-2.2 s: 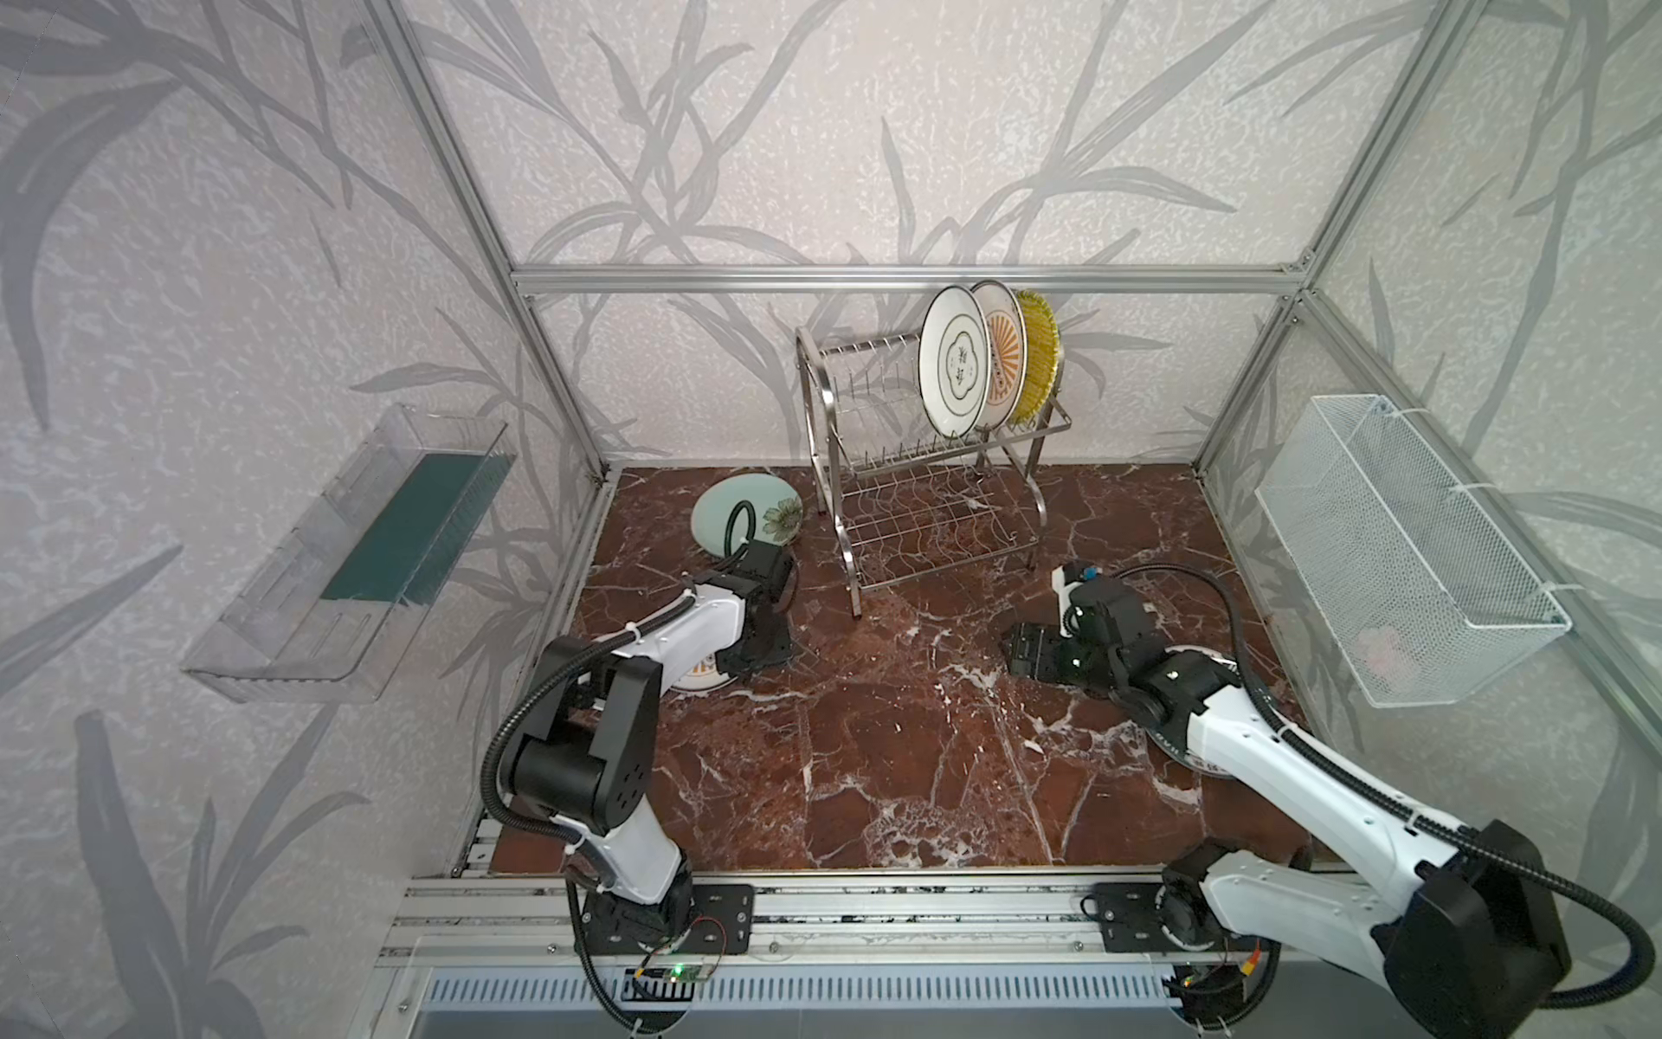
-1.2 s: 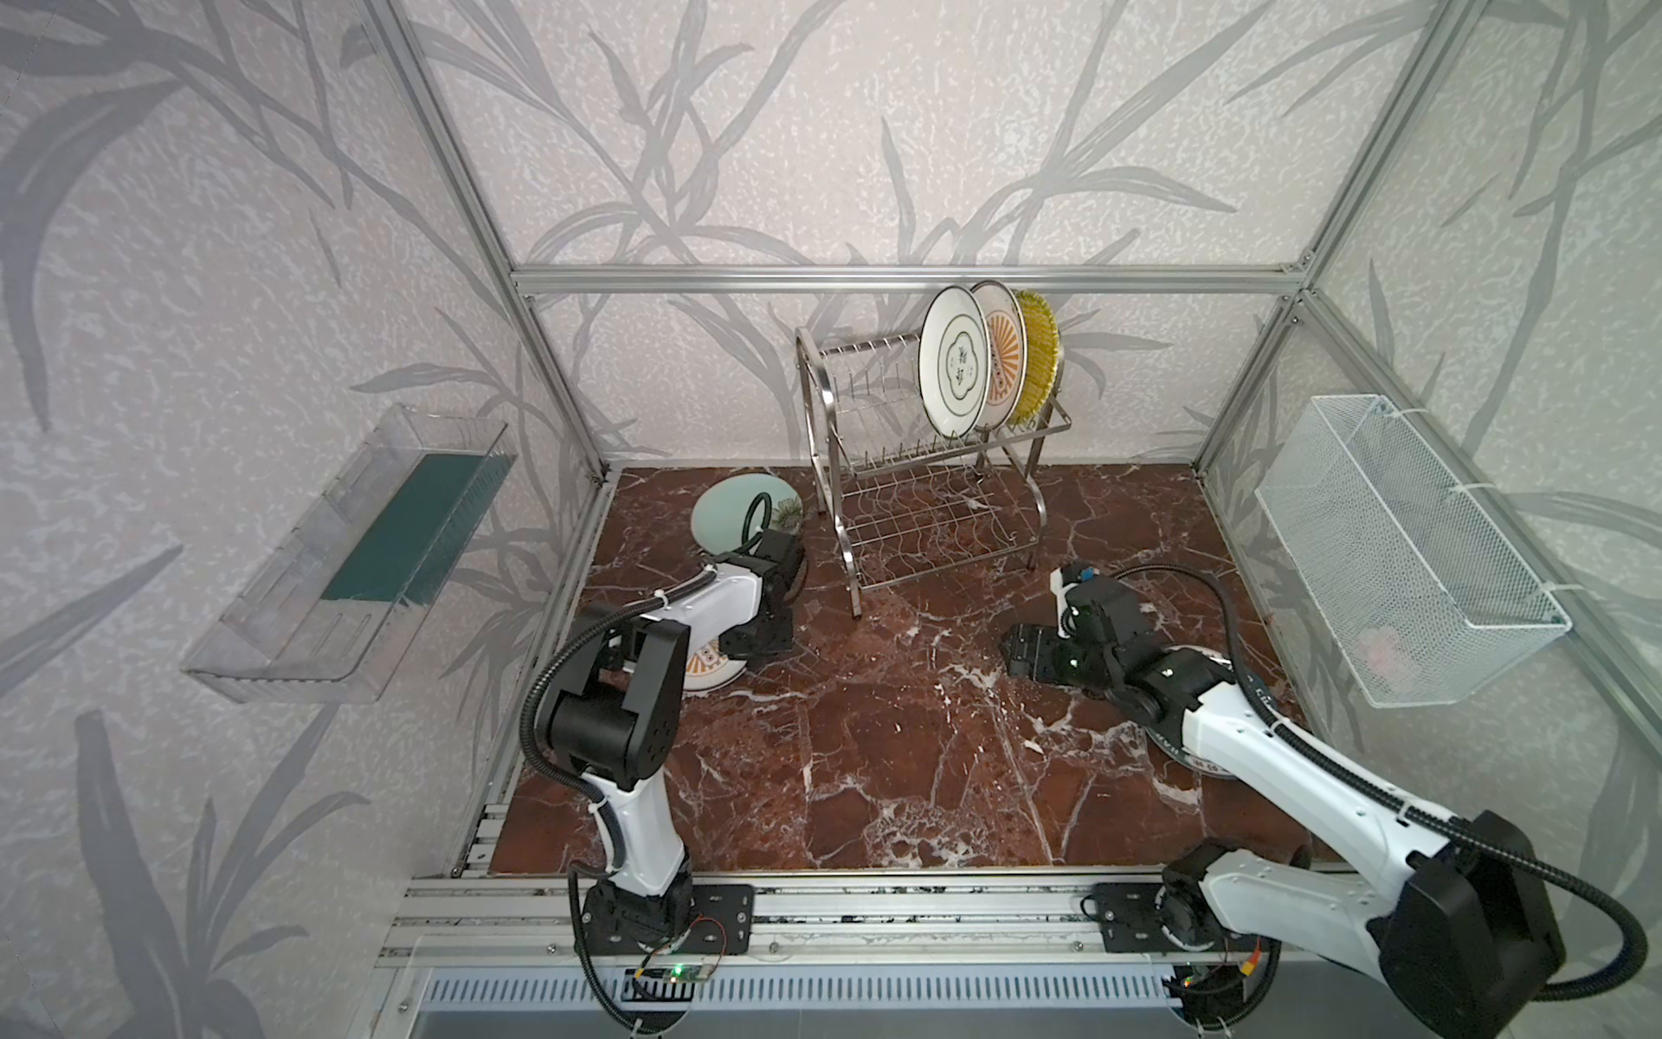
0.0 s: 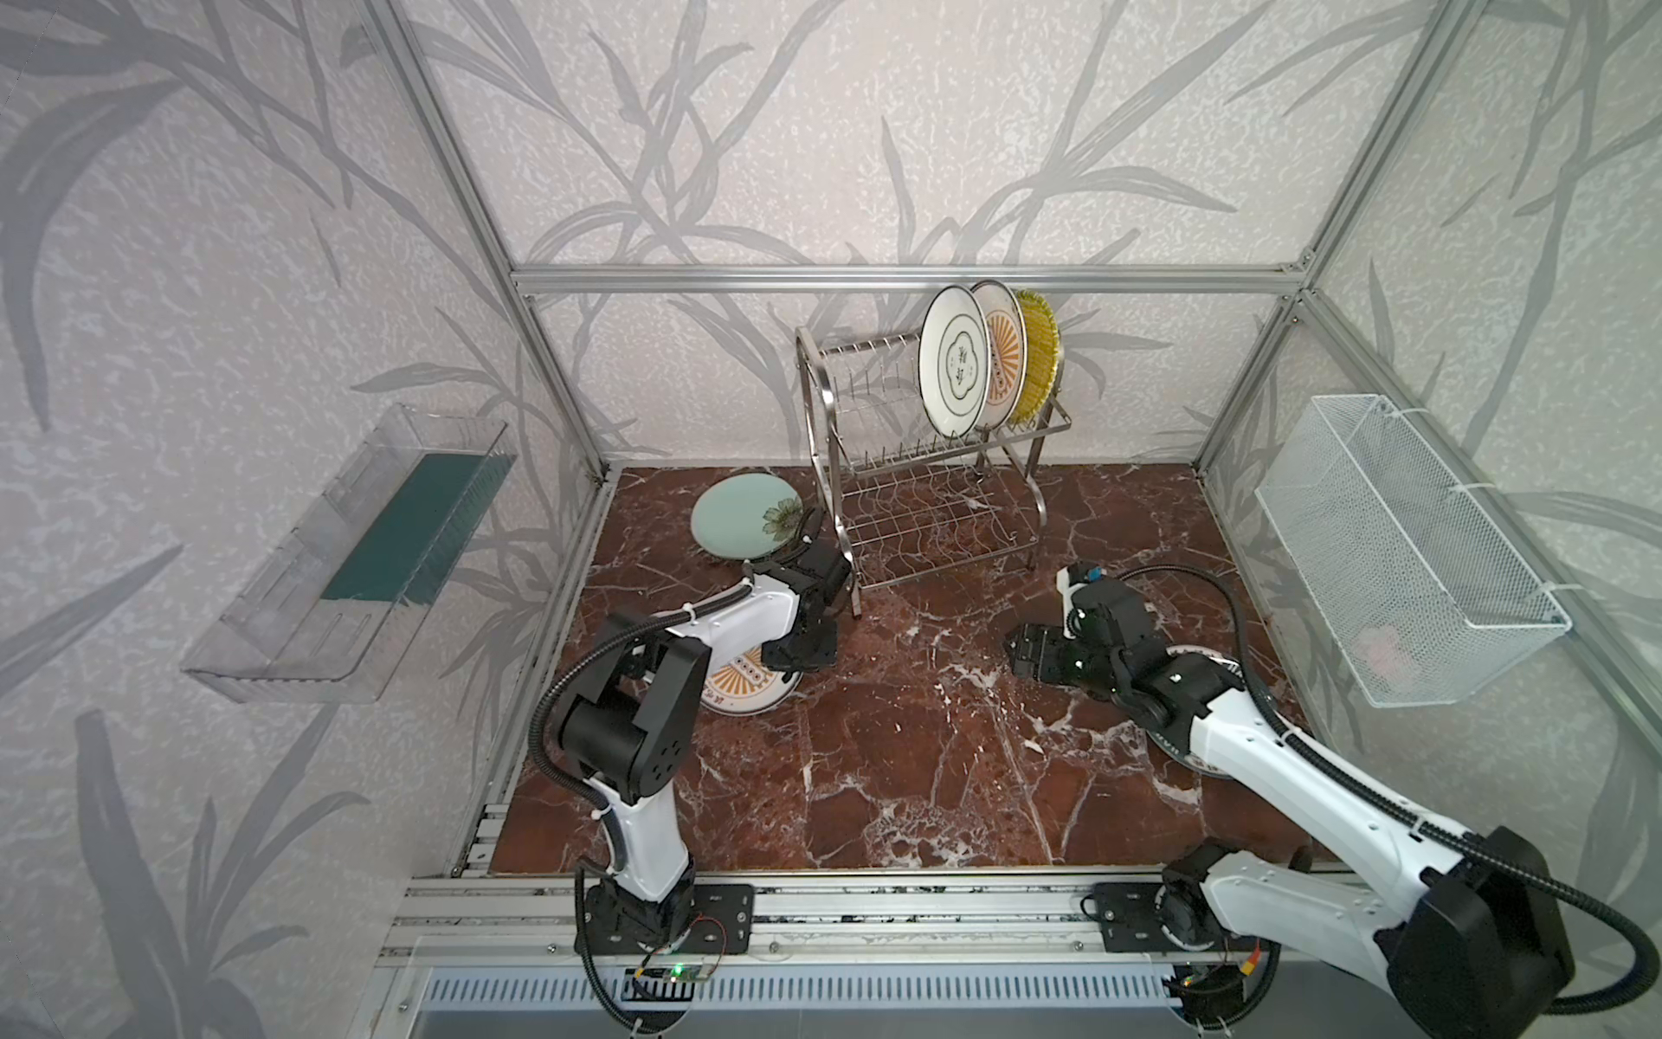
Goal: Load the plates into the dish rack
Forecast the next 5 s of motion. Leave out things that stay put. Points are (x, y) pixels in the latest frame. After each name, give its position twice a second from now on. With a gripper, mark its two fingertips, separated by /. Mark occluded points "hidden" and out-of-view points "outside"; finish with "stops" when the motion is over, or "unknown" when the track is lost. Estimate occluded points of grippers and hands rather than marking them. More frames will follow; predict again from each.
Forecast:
white plate with orange sunburst: (743, 668) (767, 677) (801, 688) (828, 694) (839, 694) (839, 694) (840, 693) (845, 689) (890, 682) (912, 675) (919, 665)
robot's left gripper: (802, 665)/(807, 665) (823, 679)/(828, 679) (860, 695)/(865, 696) (923, 685)/(928, 686) (892, 653)/(899, 653) (761, 680)/(772, 676) (772, 685)/(781, 680) (781, 694)/(790, 689) (835, 692)/(843, 688) (856, 673)/(863, 669) (864, 666)/(866, 665)
robot's right gripper: (1007, 639)/(1061, 646) (1012, 640)/(1067, 647) (1016, 643)/(1071, 650) (1028, 642)/(1083, 651) (1032, 645)/(1088, 654) (1012, 652)/(1063, 663) (1008, 649)/(1059, 660) (1009, 650)/(1059, 662) (1009, 657)/(1060, 670) stops

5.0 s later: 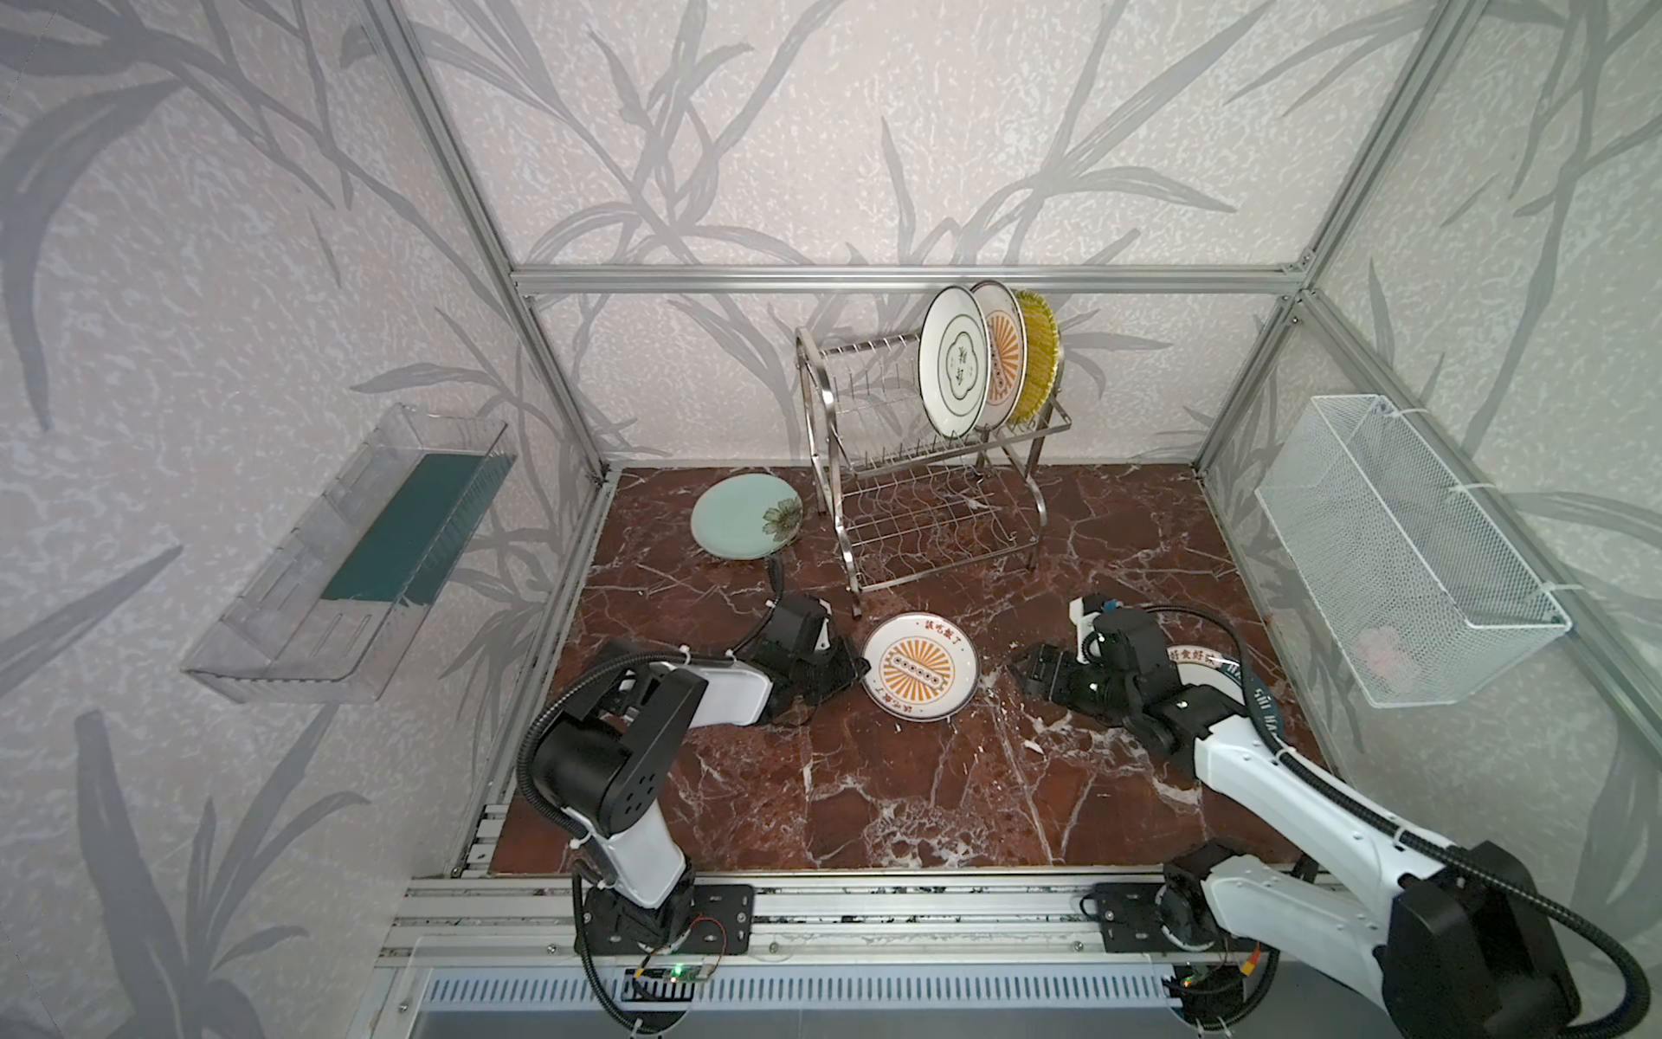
white plate with orange sunburst: (919, 665) (922, 659) (934, 648) (956, 632) (969, 634) (973, 636) (973, 635) (985, 625) (993, 559) (1001, 476) (995, 454)
robot's left gripper: (864, 667)/(866, 665) (871, 651)/(871, 651) (883, 641)/(883, 641) (900, 623)/(900, 623) (914, 623)/(914, 623) (917, 630)/(917, 630) (912, 642)/(915, 640) (902, 637)/(914, 631) (879, 610)/(895, 606) (863, 602)/(880, 598) (857, 590)/(875, 589)
robot's right gripper: (1010, 663)/(1055, 679) (1014, 658)/(1058, 675) (1008, 656)/(1048, 673) (1006, 655)/(1037, 670) (1004, 651)/(1022, 661) (1006, 649)/(1014, 654) (1008, 643)/(1012, 645) (1024, 637)/(1027, 638) (1036, 565)/(1040, 565) (1053, 473)/(1057, 473) (1038, 460)/(1042, 459)

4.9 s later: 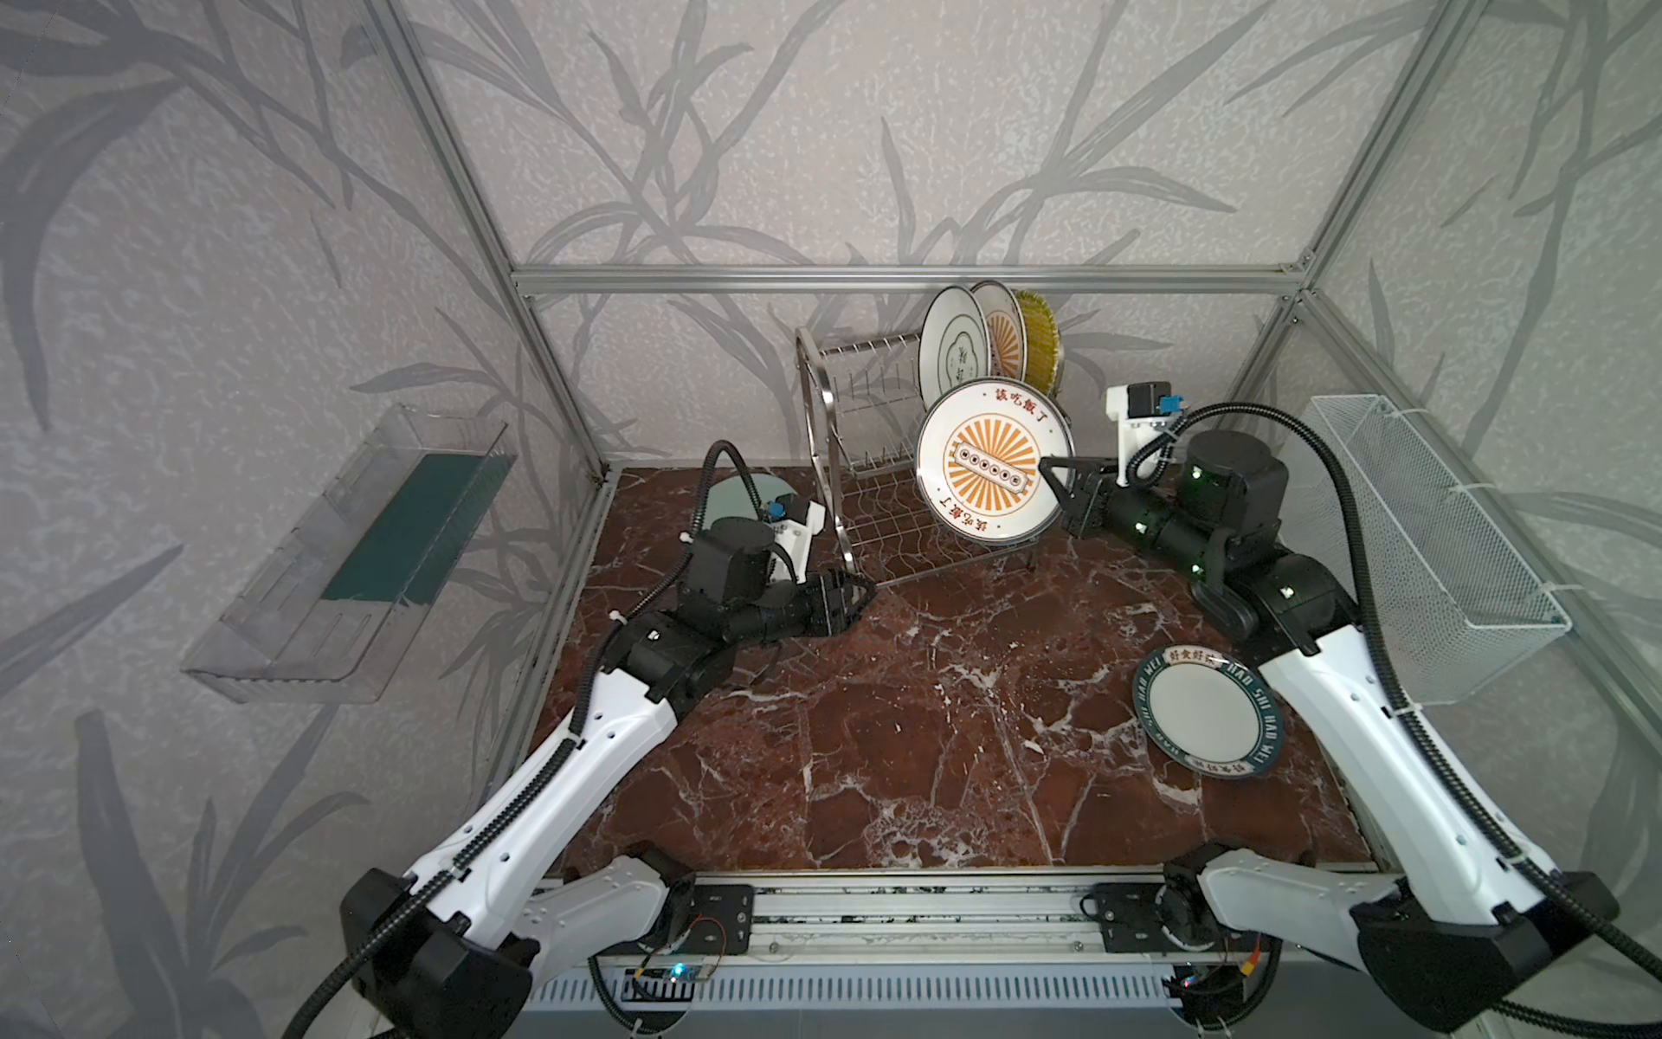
white plate with orange sunburst: (995, 460) (995, 429) (966, 402) (963, 379) (958, 353) (932, 343) (906, 348) (906, 360) (907, 369) stops
robot's left gripper: (856, 590)/(875, 589) (860, 594)/(878, 593) (858, 599)/(876, 598) (853, 600)/(872, 599) (850, 609)/(869, 609) (849, 611)/(868, 611) (841, 616)/(861, 617) stops
robot's right gripper: (1040, 463)/(1045, 462) (1043, 436)/(1047, 436) (1019, 406)/(1024, 406) (1013, 385)/(1019, 385) (998, 363)/(1004, 363) (970, 346)/(976, 345) (936, 349)/(942, 348) (934, 362)/(939, 360) (932, 370)/(938, 368) stops

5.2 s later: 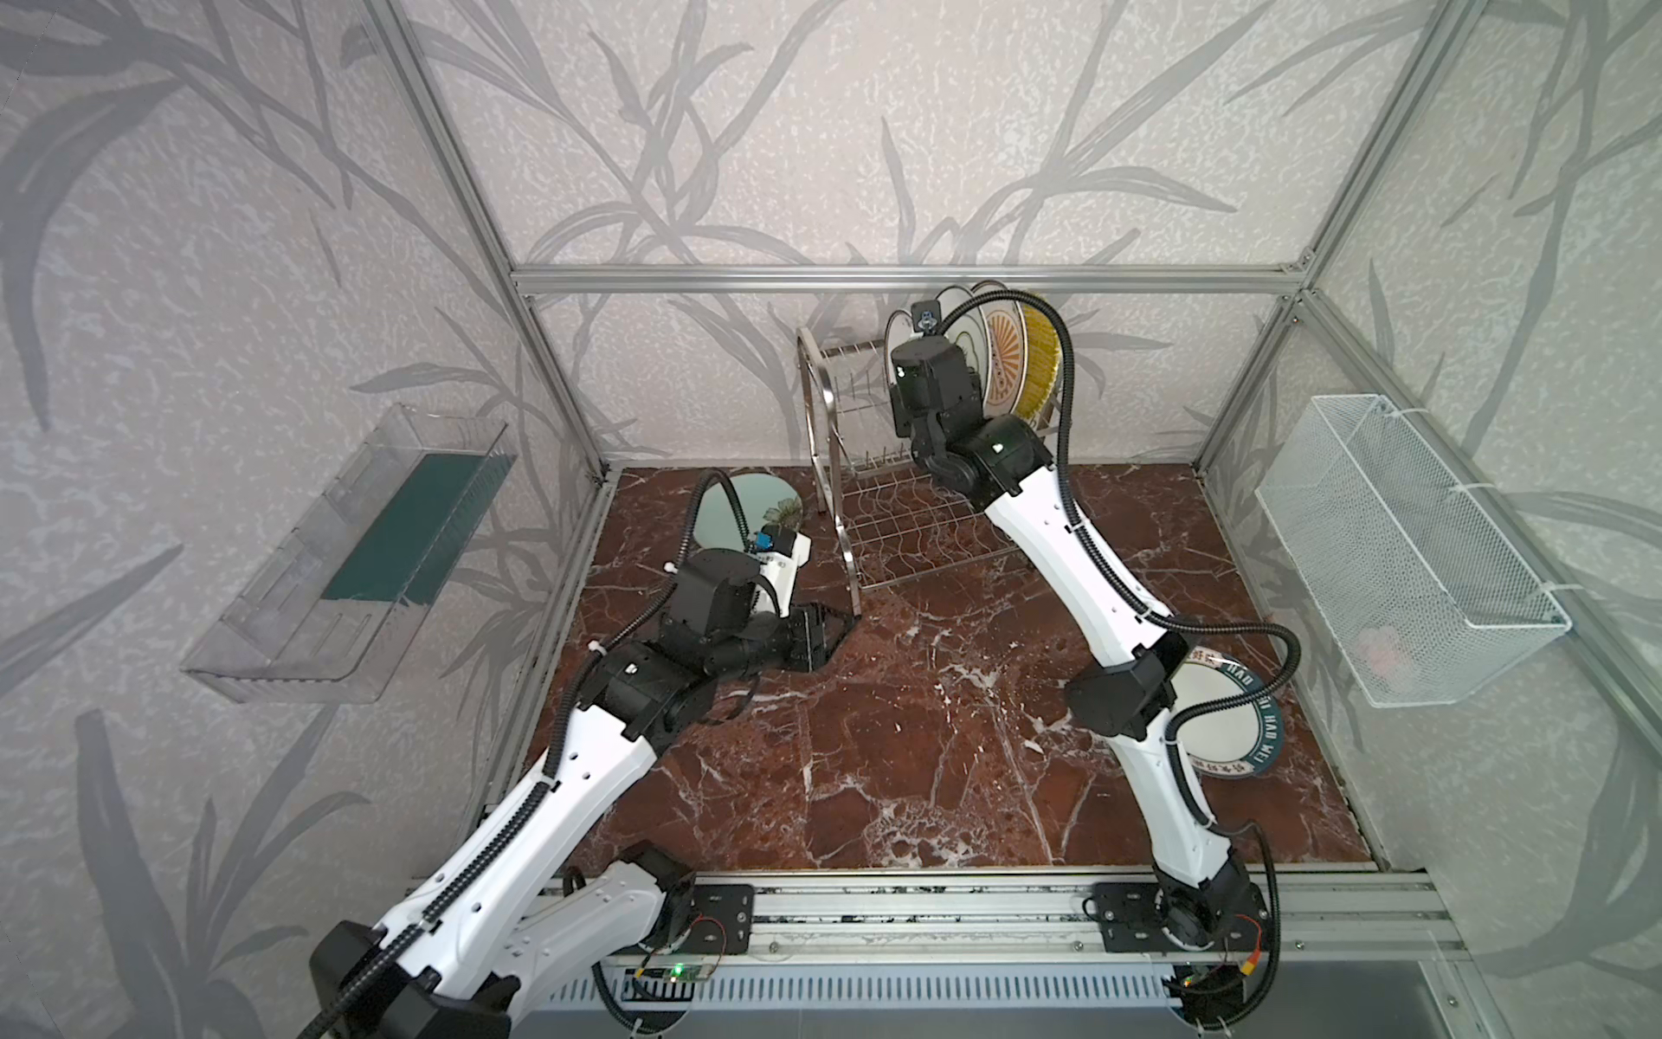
robot's right gripper: (932, 376)/(937, 375) (929, 382)/(942, 380) (922, 388)/(941, 384) (918, 379)/(953, 372) (920, 361)/(973, 350) (949, 363)/(1010, 349) (1048, 435)/(1109, 425) (1080, 575)/(1133, 573) (1116, 660)/(1171, 671) (1104, 691)/(1155, 706) (1094, 694)/(1143, 709)

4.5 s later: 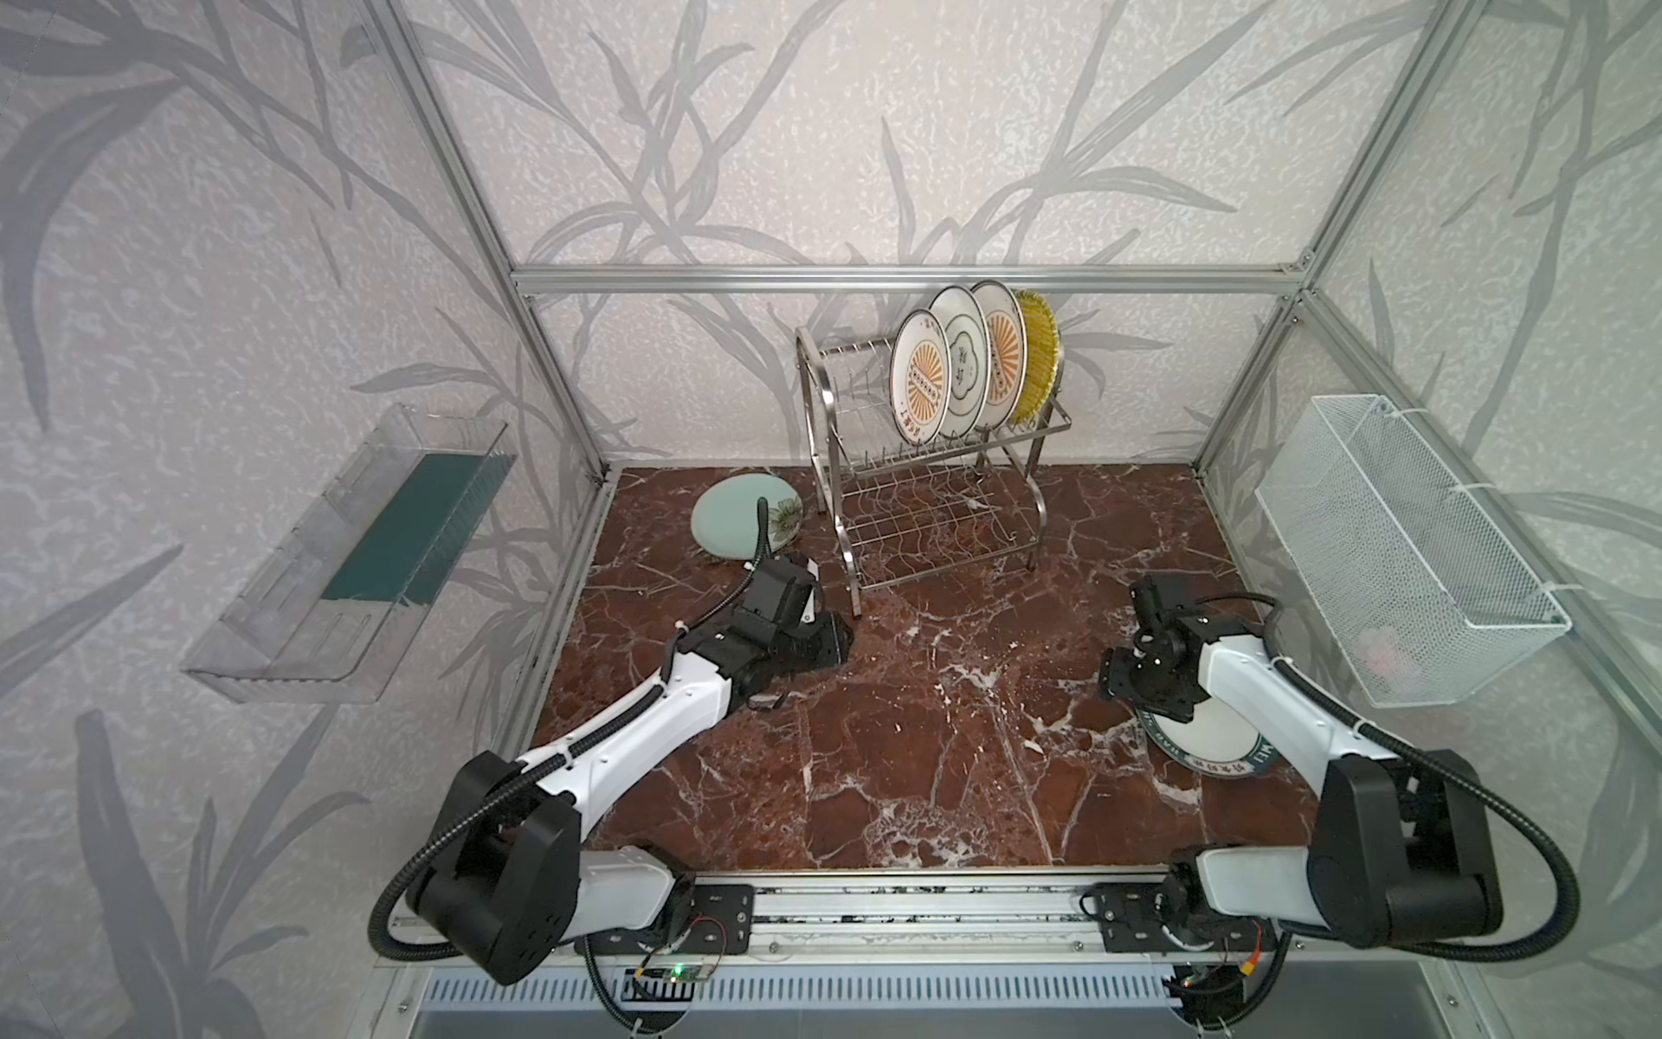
white plate with dark green rim: (1208, 709) (1208, 709) (1208, 709) (1208, 709) (1195, 712) (1167, 712) (1137, 711) (1100, 707) (1065, 703) (1033, 700) (1008, 696)
robot's right gripper: (1104, 691)/(1155, 706) (1094, 694)/(1143, 709) (1089, 691)/(1138, 707) (1094, 696)/(1143, 711) (1084, 694)/(1130, 708) (1056, 697)/(1101, 705) (1026, 697)/(1070, 700) (992, 696)/(1035, 696) (958, 699)/(1000, 696) (926, 701)/(967, 695) (911, 697)/(950, 691)

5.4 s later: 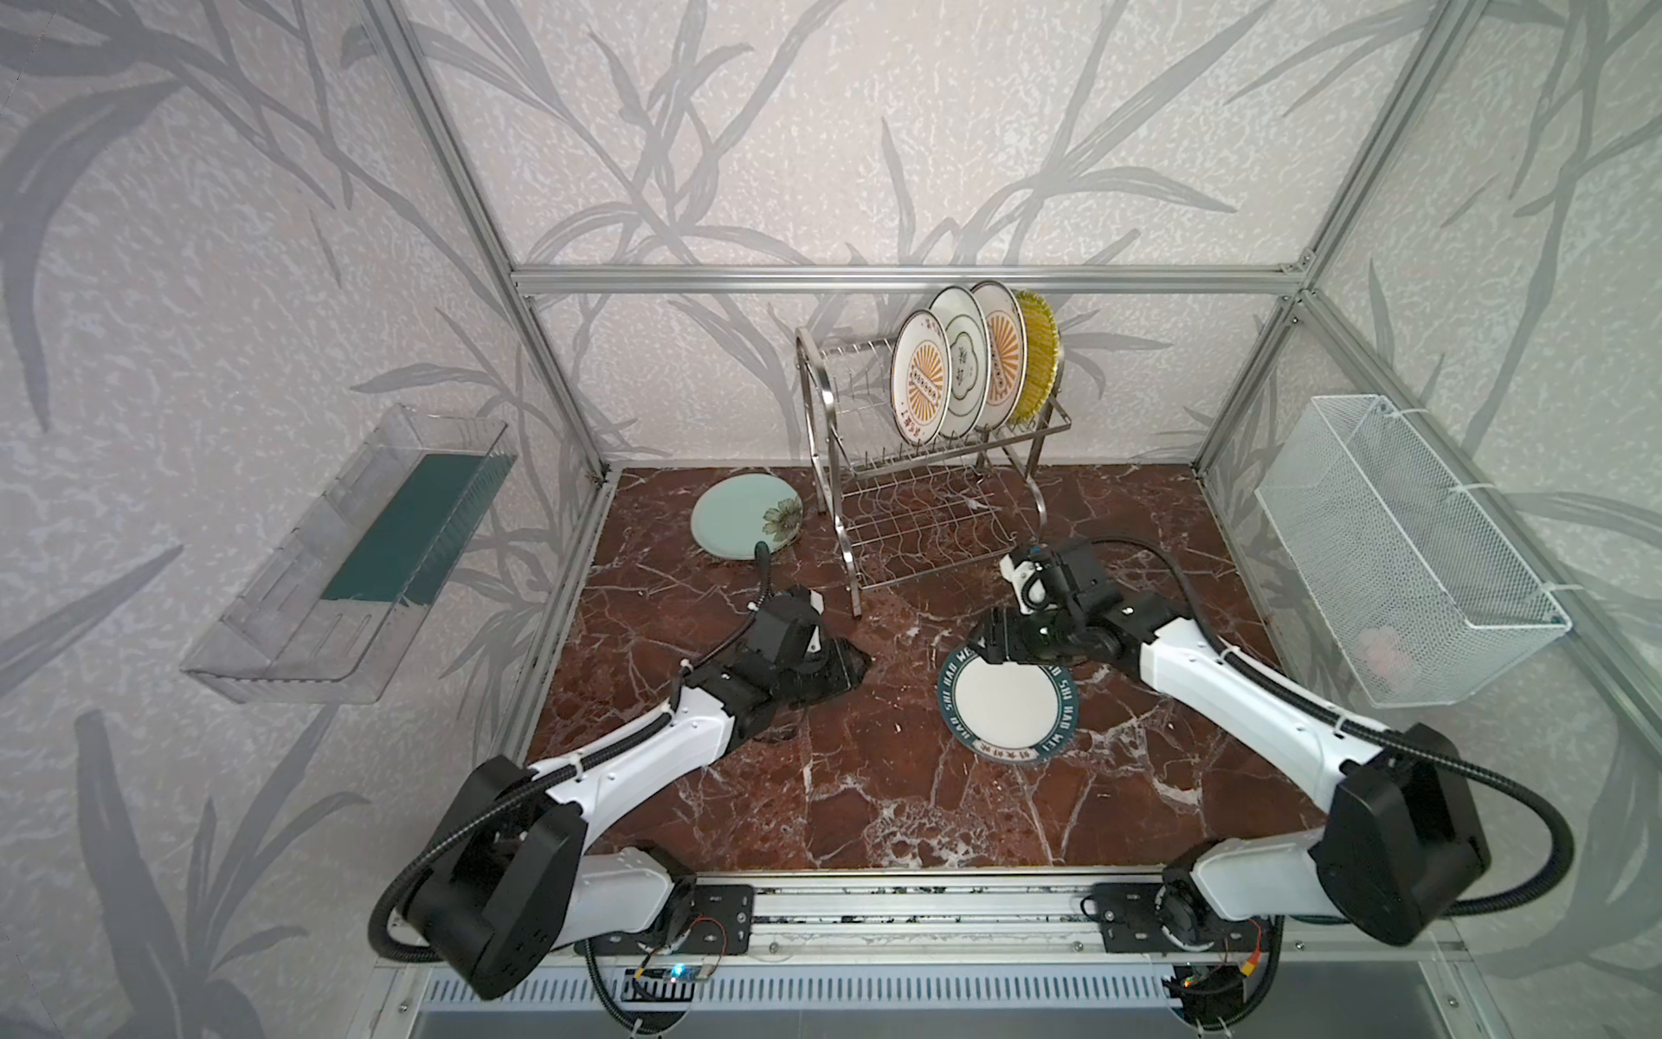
white plate with dark green rim: (1008, 696) (1008, 696) (1008, 696) (1012, 692) (1015, 695) (1001, 684) (984, 669) (976, 662) (975, 653) stops
robot's left gripper: (850, 670)/(870, 662) (918, 703)/(934, 694) (938, 704)/(949, 696) (956, 700)/(956, 700) (961, 699)/(961, 699) (956, 668)/(956, 668) (920, 641)/(920, 641) (914, 654)/(914, 654) stops
robot's right gripper: (968, 641)/(1006, 643) (1043, 642)/(1079, 653) (1051, 648)/(1087, 659) (1055, 650)/(1091, 661) (1060, 648)/(1095, 660) (1068, 646)/(1103, 659) (1053, 644)/(1084, 657) (1022, 638)/(1044, 649) (1001, 637)/(1016, 645) (1001, 638)/(1008, 642) (1001, 635)/(1004, 637)

